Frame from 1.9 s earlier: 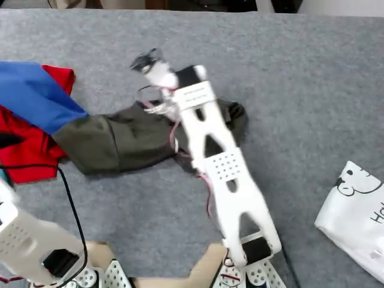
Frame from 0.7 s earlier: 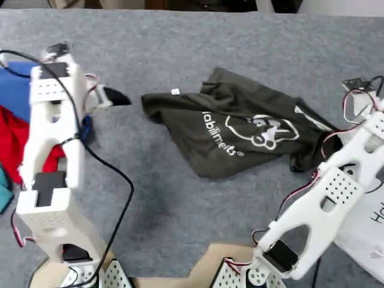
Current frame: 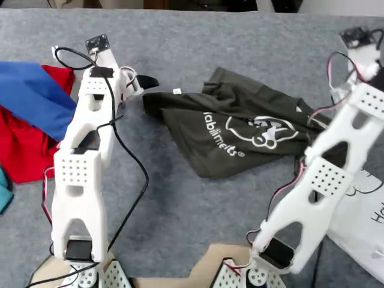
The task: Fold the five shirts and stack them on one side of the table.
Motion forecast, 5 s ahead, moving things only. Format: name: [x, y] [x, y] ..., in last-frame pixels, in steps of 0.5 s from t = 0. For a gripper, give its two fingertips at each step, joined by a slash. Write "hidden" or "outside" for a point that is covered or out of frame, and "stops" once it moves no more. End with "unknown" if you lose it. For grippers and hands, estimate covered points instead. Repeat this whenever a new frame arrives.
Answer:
left gripper: [159, 84]/[126, 112] [155, 101]/[142, 109] [153, 104]/[146, 109] [145, 106]/[141, 108] [135, 106]/[132, 108] stops
right gripper: [332, 124]/[351, 125] [284, 86]/[305, 85] [253, 89]/[274, 87] [232, 95]/[254, 91] [238, 95]/[258, 92] [243, 97]/[261, 97] [237, 117]/[252, 117] [256, 114]/[269, 116] [256, 96]/[272, 97] [245, 98]/[262, 96] [247, 98]/[263, 96]

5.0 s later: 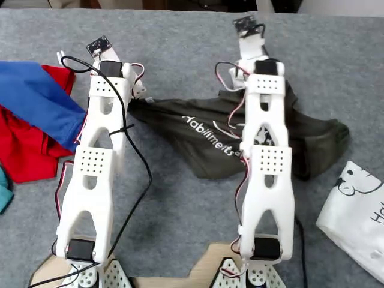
olive green T-shirt: [247, 128] [247, 128] [247, 129] [244, 129] [241, 128] [236, 131] stops
left gripper: [133, 105]/[130, 107] [133, 105]/[130, 107] [133, 105]/[130, 107] [130, 104]/[127, 107] [127, 103]/[124, 106] [120, 103]/[116, 105] stops
right gripper: [247, 98]/[263, 96] [256, 82]/[274, 81] [239, 112]/[256, 109] [243, 105]/[261, 103] [247, 99]/[266, 97] [249, 124]/[266, 121] [246, 114]/[265, 109] [244, 111]/[263, 105] [249, 122]/[265, 116] [250, 122]/[265, 116] [251, 122]/[261, 118]

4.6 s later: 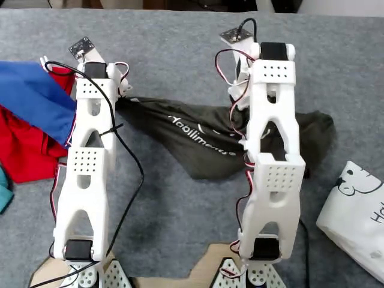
olive green T-shirt: [235, 131] [235, 131] [235, 131] [236, 131] [236, 128] [234, 115] [244, 95] [245, 103] [234, 131] [217, 122] [201, 115]
left gripper: [120, 103]/[116, 106] [120, 103]/[116, 106] [120, 103]/[116, 106] [122, 103]/[118, 105] [124, 102]/[120, 104] [127, 86]/[123, 89] [123, 42]/[118, 45] [99, 23]/[93, 26] [65, 32]/[59, 34] [15, 26]/[6, 30] [44, 40]/[37, 43]
right gripper: [250, 121]/[265, 115] [251, 122]/[260, 118] [252, 124]/[256, 122] [253, 116]/[257, 114] [256, 101]/[260, 100] [273, 63]/[279, 61] [330, 26]/[337, 26] [370, 21]/[374, 23] [383, 36]/[383, 42] [383, 33]/[383, 39] [356, 28]/[361, 30]

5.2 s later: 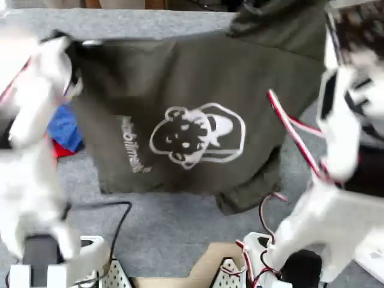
olive green T-shirt: [195, 107] [190, 101] [186, 96] [188, 113] [189, 128] [191, 133] [192, 137] [193, 139] stops
left gripper: [67, 39]/[61, 41] [83, 31]/[77, 32] [95, 25]/[90, 26] [98, 62]/[93, 64] [107, 97]/[103, 98] [105, 119]/[100, 121] [109, 144]/[105, 146] [113, 165]/[108, 167] [115, 169]/[107, 172] [122, 157]/[101, 165] [98, 128]/[79, 139]
right gripper: [338, 21]/[346, 20] [299, 19]/[306, 18] [269, 17]/[274, 16] [261, 43]/[266, 41] [272, 85]/[278, 83] [274, 126]/[278, 124] [278, 157]/[283, 155] [282, 183]/[286, 181] [281, 189]/[294, 179] [282, 184]/[332, 152] [282, 165]/[339, 153]

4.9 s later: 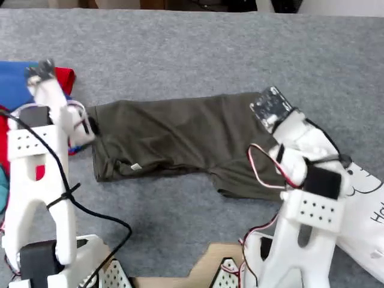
left gripper: [98, 130]/[78, 142] [101, 119]/[84, 128] [103, 108]/[90, 114] [110, 99]/[99, 103] [123, 116]/[111, 120] [127, 149]/[115, 152] [119, 154]/[107, 157] [111, 159]/[100, 162] [115, 157]/[104, 159] [123, 156]/[112, 158] [116, 160]/[105, 162]
right gripper: [283, 170]/[344, 158] [276, 146]/[322, 135] [268, 123]/[299, 113] [266, 101]/[289, 92] [267, 93]/[291, 85] [264, 105]/[287, 96] [263, 117]/[285, 107] [262, 129]/[283, 118] [261, 134]/[281, 124] [258, 133]/[277, 124] [257, 140]/[275, 130]

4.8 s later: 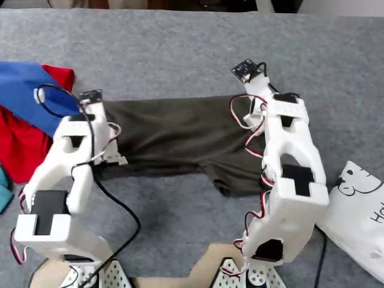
olive green T-shirt: [190, 140] [190, 140] [189, 140] [189, 140] [189, 140] [189, 140] [189, 140] [188, 139] [187, 139] [183, 135] [180, 133]
left gripper: [117, 164]/[106, 166] [115, 153]/[104, 155] [114, 142]/[102, 145] [110, 130]/[99, 134] [111, 119]/[99, 122] [101, 150]/[88, 154] [96, 162]/[83, 165] [95, 165]/[82, 169] [94, 167]/[81, 171] [94, 167]/[81, 171] [96, 164]/[82, 170]
right gripper: [255, 136]/[273, 127] [259, 145]/[278, 134] [263, 154]/[282, 141] [267, 160]/[287, 147] [266, 164]/[286, 147] [260, 190]/[271, 167] [255, 196]/[261, 178] [250, 197]/[254, 185] [247, 190]/[248, 185] [247, 151]/[248, 147] [245, 136]/[249, 129]

